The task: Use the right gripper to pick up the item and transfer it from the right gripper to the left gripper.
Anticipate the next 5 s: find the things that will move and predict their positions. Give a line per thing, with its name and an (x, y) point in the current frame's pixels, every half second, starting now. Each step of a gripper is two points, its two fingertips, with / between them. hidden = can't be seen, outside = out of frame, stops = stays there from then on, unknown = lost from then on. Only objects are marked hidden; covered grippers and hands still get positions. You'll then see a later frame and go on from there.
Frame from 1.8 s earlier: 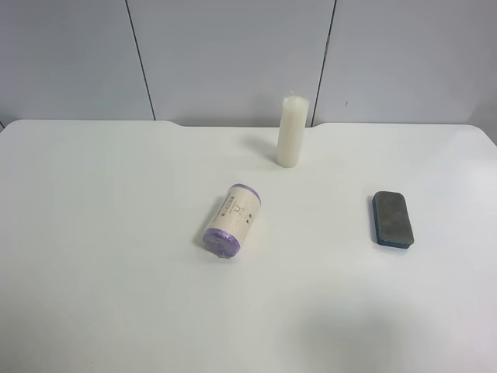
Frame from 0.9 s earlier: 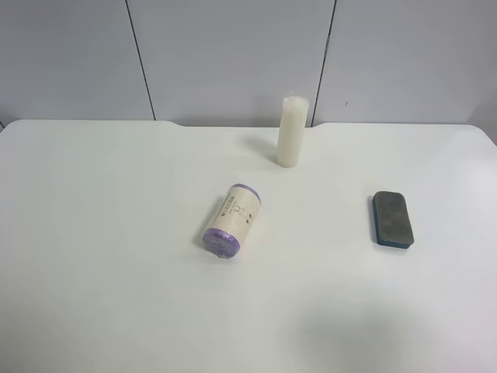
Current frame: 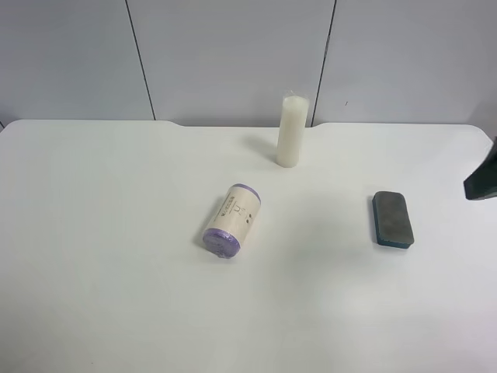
gray and blue board eraser: (393, 220) (393, 220) (393, 220) (393, 220) (393, 220) (395, 219) (396, 218) (399, 200) (371, 190) (335, 190) (287, 213)
right gripper: (467, 193)/(495, 196) (429, 212)/(481, 213) (395, 221)/(460, 223) (380, 228)/(442, 229) (371, 238)/(428, 238) (376, 243)/(421, 243) (382, 243)/(418, 241) (386, 224)/(422, 222) (366, 220)/(399, 211) (339, 226)/(370, 211) (301, 254)/(331, 240)

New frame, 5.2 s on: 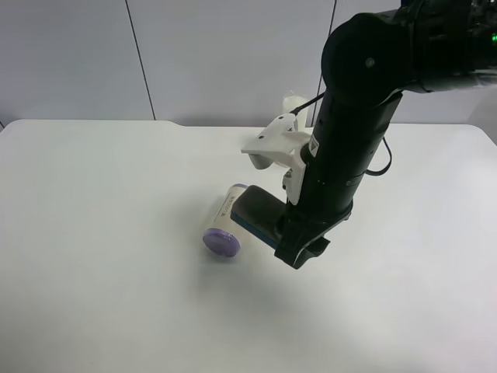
gray and blue board eraser: (272, 220) (258, 216) (248, 210) (234, 209) (205, 215) (175, 218) (149, 217) (124, 216) (122, 221) (119, 225) (116, 230)
left gripper: outside outside (69, 213)/(24, 264) (101, 180)/(63, 238) (110, 168)/(75, 232) (113, 167)/(78, 233) (117, 168)/(83, 235) (120, 169)/(87, 237) (117, 178)/(90, 231) (114, 187)/(92, 226) (111, 197)/(95, 220)
right gripper: (289, 263)/(319, 249) (277, 261)/(311, 246) (268, 256)/(306, 241) (257, 259)/(296, 241) (237, 266)/(273, 241) (214, 269)/(246, 237) (190, 269)/(222, 233) (167, 270)/(199, 229) (169, 287)/(195, 220) (171, 304)/(190, 212) (172, 320)/(186, 204)

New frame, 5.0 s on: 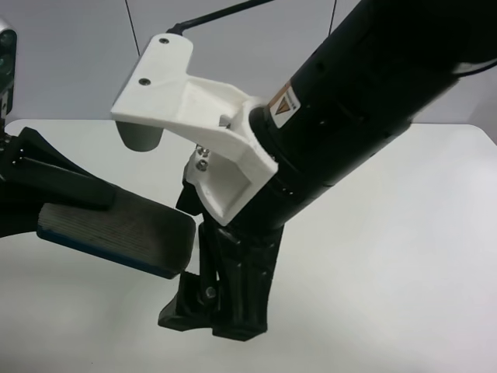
gray and blue board eraser: (116, 230) (116, 232) (115, 234) (115, 235) (114, 237) (114, 237) (115, 231) (116, 226) (121, 191) (137, 174) (134, 179)
left gripper: (111, 197)/(95, 220) (110, 199)/(94, 222) (110, 200)/(93, 223) (109, 202)/(93, 225) (109, 203)/(93, 226) (109, 203)/(93, 226) (110, 199)/(94, 221) (111, 195)/(94, 217) (114, 168)/(99, 188) (129, 156)/(117, 173) (127, 154)/(110, 177)
right gripper: (172, 320)/(186, 204) (304, 342)/(284, 243) (436, 364)/(382, 283) outside outside outside outside outside outside outside outside

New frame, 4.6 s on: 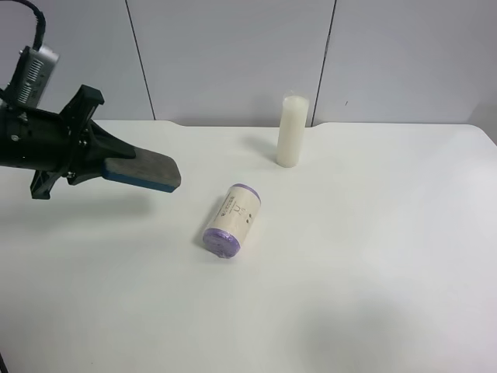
gray and blue board eraser: (141, 169) (131, 182) (121, 196) (113, 206) stops
left gripper: (134, 152)/(122, 169) (125, 154)/(105, 180) (116, 156)/(88, 192) (108, 157)/(72, 201) (89, 133)/(47, 174) (62, 103)/(16, 139) (38, 98)/(0, 136) outside outside outside outside

